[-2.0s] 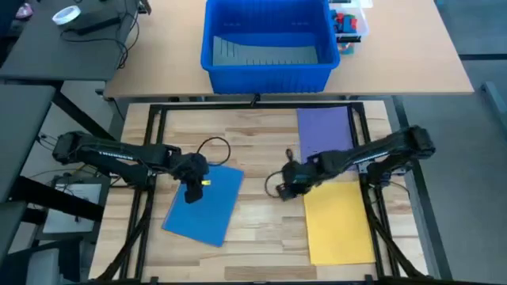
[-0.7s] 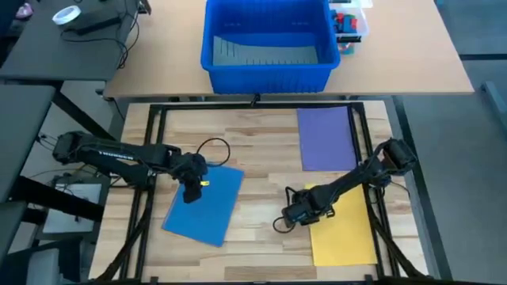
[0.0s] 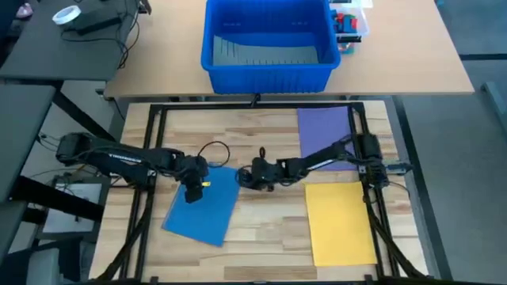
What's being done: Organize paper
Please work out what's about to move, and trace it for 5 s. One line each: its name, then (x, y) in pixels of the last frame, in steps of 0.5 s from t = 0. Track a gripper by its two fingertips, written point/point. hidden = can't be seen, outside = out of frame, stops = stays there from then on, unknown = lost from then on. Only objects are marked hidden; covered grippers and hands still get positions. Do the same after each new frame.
right gripper: (253, 190)/(251, 180) (250, 189)/(248, 179) (251, 186)/(250, 176) (251, 185)/(250, 177) (253, 181)/(252, 174) (255, 176)/(254, 170) (255, 175)/(254, 169) (251, 180)/(251, 173) (248, 184)/(248, 177) (243, 183)/(243, 177) (238, 186)/(238, 181)

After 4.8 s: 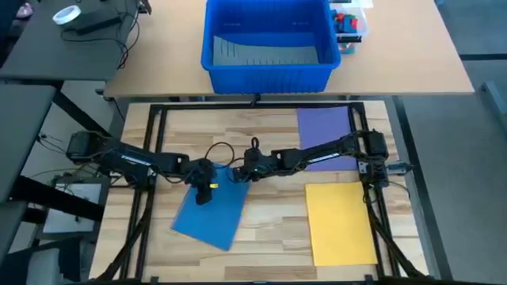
right gripper: (240, 182)/(240, 177) (235, 191)/(234, 187) (237, 197)/(235, 191) (240, 196)/(239, 190) (243, 201)/(242, 194) (243, 203)/(241, 196) (241, 205)/(239, 199) (238, 205)/(236, 200) (233, 204)/(232, 200) (232, 202)/(231, 198) (231, 201)/(229, 196)

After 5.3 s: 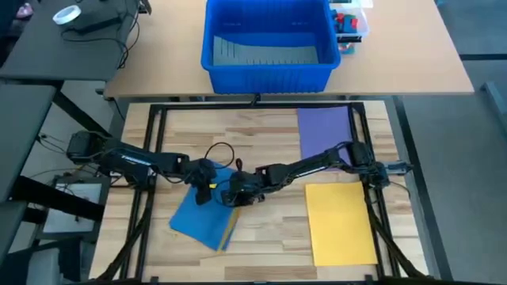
blue paper sheet: (206, 204) (205, 203) (206, 204) (209, 205) (210, 206) (212, 206) (214, 207) (217, 208) (224, 209) (234, 210) (237, 209)
left gripper: (205, 196)/(206, 192) (205, 196)/(206, 192) (205, 196)/(206, 192) (205, 196)/(206, 192) (204, 193)/(205, 189) (201, 187)/(202, 183) (199, 181)/(200, 177) (201, 179)/(201, 175) (202, 178)/(202, 174) stops
right gripper: (227, 203)/(226, 199) (225, 203)/(224, 199) (227, 207)/(224, 199) (231, 209)/(227, 199) (233, 205)/(230, 198) (232, 200)/(230, 194) (231, 195)/(229, 191) (231, 195)/(229, 192) (238, 197)/(236, 194) (250, 201)/(248, 197) (257, 202)/(253, 196)

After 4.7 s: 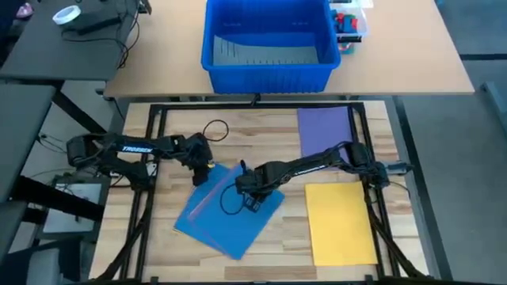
blue paper sheet: (238, 210) (237, 209) (237, 209) (236, 212) (232, 212) (229, 212) (227, 209) (226, 199) (233, 170) (248, 160) (263, 149)
left gripper: (204, 177)/(204, 173) (209, 180)/(209, 176) (220, 193)/(221, 189) (227, 199)/(227, 195) (227, 199)/(227, 195) (227, 199)/(227, 195) (222, 196)/(223, 192) (214, 188)/(214, 184) (206, 173)/(206, 169) (208, 170)/(208, 166) (210, 167)/(210, 163)
right gripper: (254, 202)/(253, 199) (262, 201)/(258, 194) (279, 199)/(276, 189) (278, 195)/(276, 188) (277, 205)/(275, 200) (273, 210)/(271, 206) (266, 204)/(265, 201) (260, 188)/(259, 186) (262, 155)/(261, 153) (271, 143)/(270, 141) (281, 131)/(280, 129)

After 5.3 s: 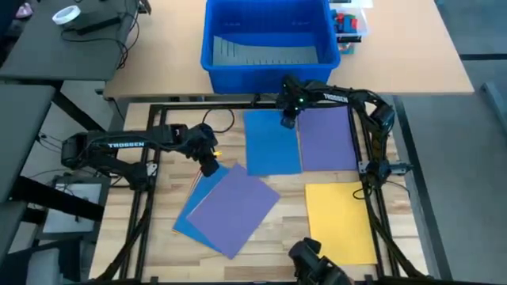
left gripper: (212, 165)/(211, 162) (212, 165)/(211, 162) (212, 165)/(211, 162) (211, 167)/(210, 163) (211, 167)/(210, 163) (211, 167)/(210, 163) (211, 167)/(210, 163) (211, 167)/(210, 163) (217, 173)/(217, 169) (224, 181)/(225, 177) (228, 197)/(229, 193)
right gripper: (287, 123)/(285, 122) (283, 131)/(281, 129) (279, 139)/(277, 137) (275, 142)/(273, 140) (271, 140)/(270, 138) (272, 135)/(271, 133) (271, 135)/(269, 133) (269, 135)/(267, 133) (270, 151)/(267, 147) (271, 170)/(266, 165) (271, 195)/(267, 188)

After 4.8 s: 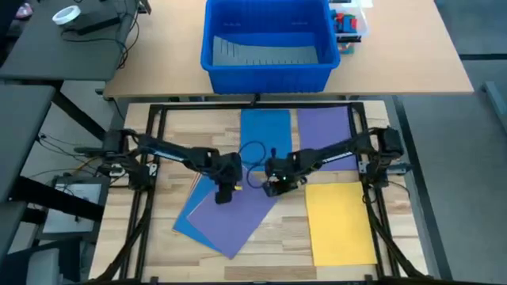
purple paper sheet: (233, 211) (234, 212) (232, 212) (232, 212) (231, 211) (246, 194) (284, 154) (312, 140) (322, 139) (324, 138) (326, 136)
left gripper: (227, 196)/(227, 192) (230, 199)/(231, 196) (230, 199)/(231, 196) (228, 199)/(229, 195) (226, 198)/(227, 194) (223, 192)/(224, 188) (219, 179)/(220, 175) (218, 165)/(218, 161) (218, 159)/(218, 155) stops
right gripper: (272, 192)/(267, 185) (271, 199)/(268, 192) (269, 203)/(266, 198) (267, 203)/(265, 199) (266, 203)/(264, 200) (279, 186)/(277, 184) (312, 143)/(310, 140) (327, 124)/(325, 122) (330, 123)/(325, 120) stops

